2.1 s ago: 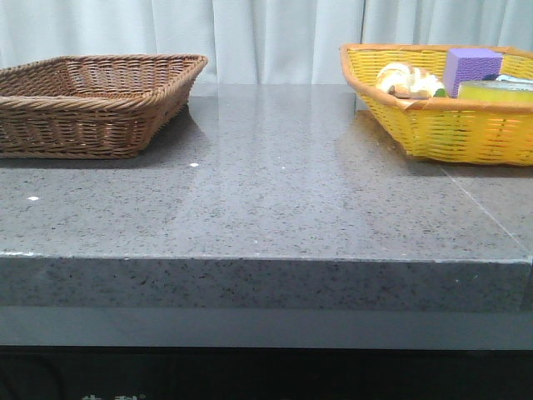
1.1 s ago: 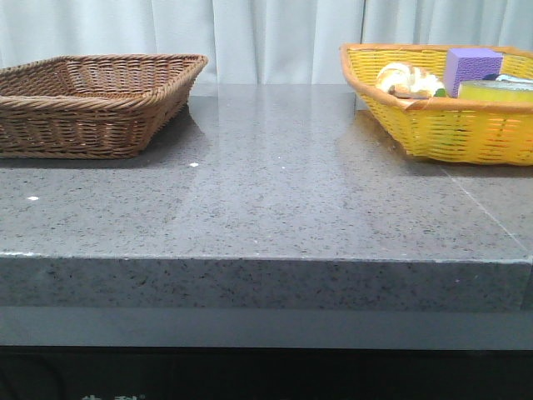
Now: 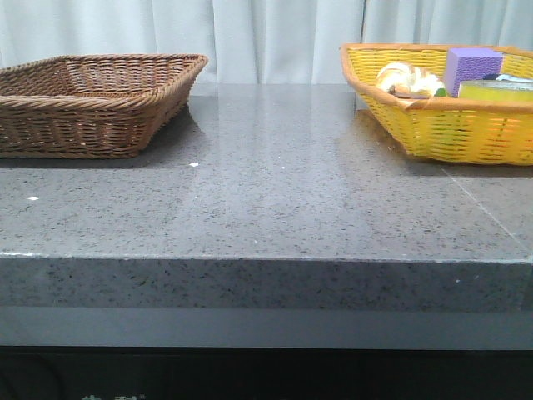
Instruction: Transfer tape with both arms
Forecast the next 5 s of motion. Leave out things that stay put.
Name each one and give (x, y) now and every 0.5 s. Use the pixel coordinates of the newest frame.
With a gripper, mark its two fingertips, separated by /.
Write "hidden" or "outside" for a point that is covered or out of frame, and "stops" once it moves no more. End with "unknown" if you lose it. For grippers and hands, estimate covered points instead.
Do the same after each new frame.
yellow tape roll: (507, 102) (507, 102) (507, 102) (507, 102) (507, 102) (507, 102) (507, 102) (506, 102) (503, 102) (502, 80) hidden
robot's right gripper: outside outside outside outside outside outside outside (529, 84)/outside (531, 109)/outside outside outside

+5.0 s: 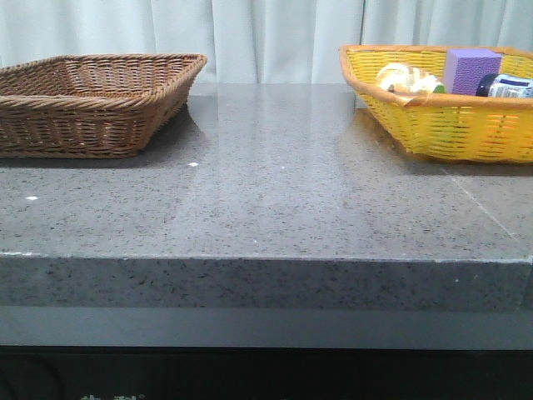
yellow tape roll: hidden hidden hidden (252, 128) (257, 149) stops
robot's right gripper: outside outside (289, 9)/(309, 9) (280, 113)/(296, 107) (273, 127)/(302, 113) outside outside outside stops

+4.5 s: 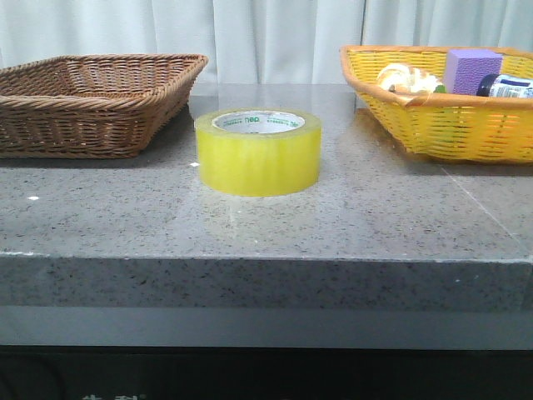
yellow tape roll: (257, 152) (257, 152) (257, 152) (257, 152) (257, 152) (257, 152) (257, 151) (257, 150) (266, 93) (209, 42) (98, 8)
robot's left gripper: outside outside outside (249, 46)/(287, 54) (267, 113)/(303, 126) (268, 143)/(303, 158) (269, 143)/(304, 158) (279, 160)/(291, 166) (286, 124)/(298, 129) outside outside

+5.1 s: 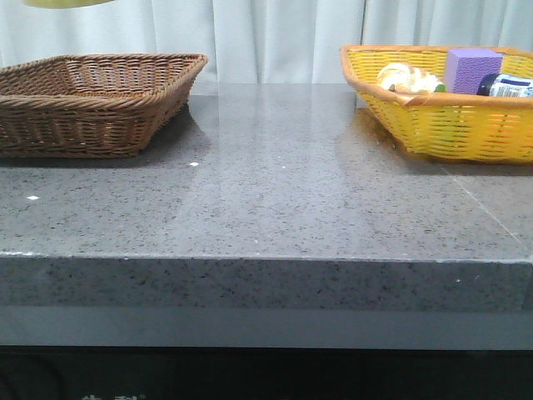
yellow tape roll: (71, 0) (78, 66) (82, 94) stops
robot's left gripper: outside (100, 80)/(111, 81) (98, 71)/(125, 74) outside outside outside stops

